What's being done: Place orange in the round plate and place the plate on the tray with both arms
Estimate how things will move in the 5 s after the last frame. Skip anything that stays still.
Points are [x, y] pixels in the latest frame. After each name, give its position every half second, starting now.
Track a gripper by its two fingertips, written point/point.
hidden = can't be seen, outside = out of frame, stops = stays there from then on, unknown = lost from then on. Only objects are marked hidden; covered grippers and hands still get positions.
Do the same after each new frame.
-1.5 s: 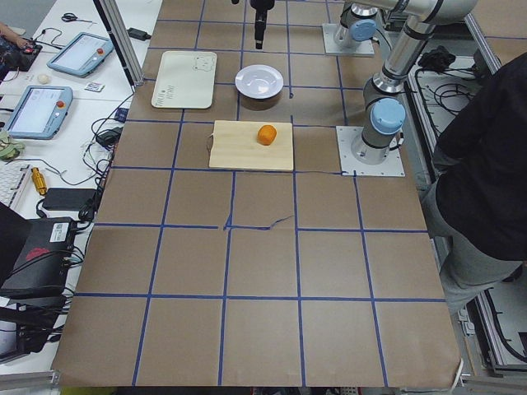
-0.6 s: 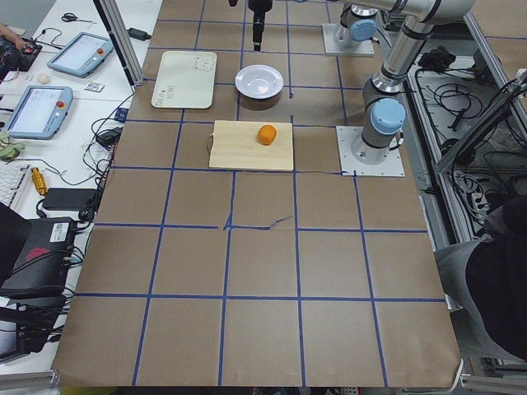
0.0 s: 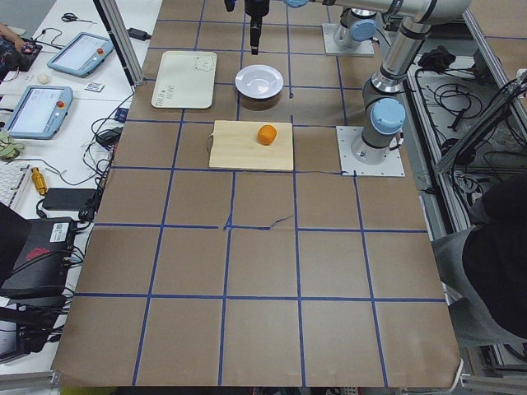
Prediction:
orange: [267, 135] [267, 135] [267, 135] [266, 134] [264, 133] [262, 132] [259, 108] [255, 78] [258, 80] [256, 80] [253, 80]
robot's left gripper: [256, 55]/[258, 39] [245, 75]/[247, 59] [247, 118]/[249, 102] [259, 136]/[264, 120] [267, 140]/[272, 124] [266, 140]/[271, 128] [255, 113]/[254, 101] [261, 82]/[256, 72] [265, 82]/[259, 70] [251, 75]/[245, 62] [241, 48]/[240, 32]
robot's right gripper: outside outside outside outside outside outside outside outside outside [237, 2]/outside [242, 21]/[241, 14]

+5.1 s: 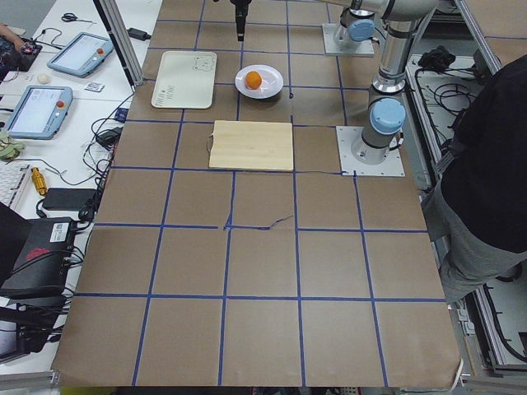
orange: [253, 80] [253, 80] [253, 80] [253, 80] [253, 80] [252, 80] [252, 81] [250, 80] [244, 76] [227, 69] [209, 64]
white round plate: [259, 81] [259, 81] [259, 81] [259, 81] [259, 82] [259, 82] [259, 82] [257, 81] [249, 78] [224, 72] [201, 68]
robot's left gripper: [241, 41]/[242, 26] [253, 44]/[257, 30] [252, 58]/[254, 43] [253, 59]/[256, 43] stops
robot's right gripper: [244, 27]/[243, 21] [254, 50]/[253, 47] [261, 61]/[260, 60] [263, 67]/[263, 66] [263, 70]/[266, 69] [263, 73]/[266, 71] [263, 75]/[265, 74] [264, 76]/[264, 76] [257, 72]/[257, 72] [240, 64]/[240, 64] [207, 62]/[208, 62]

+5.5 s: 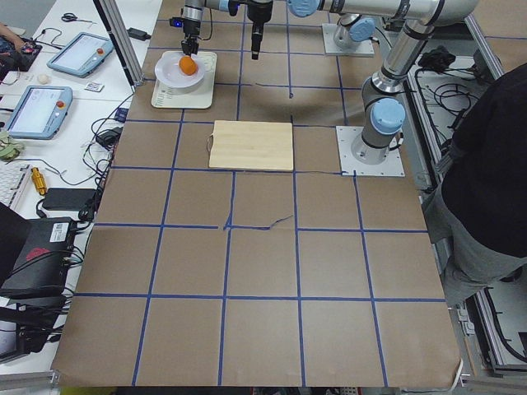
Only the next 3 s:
orange: [189, 66] [178, 77] stops
robot's right gripper: [191, 65]/[191, 65] [193, 68]/[194, 68] [191, 51]/[197, 50] [204, 30]/[211, 24] outside outside outside

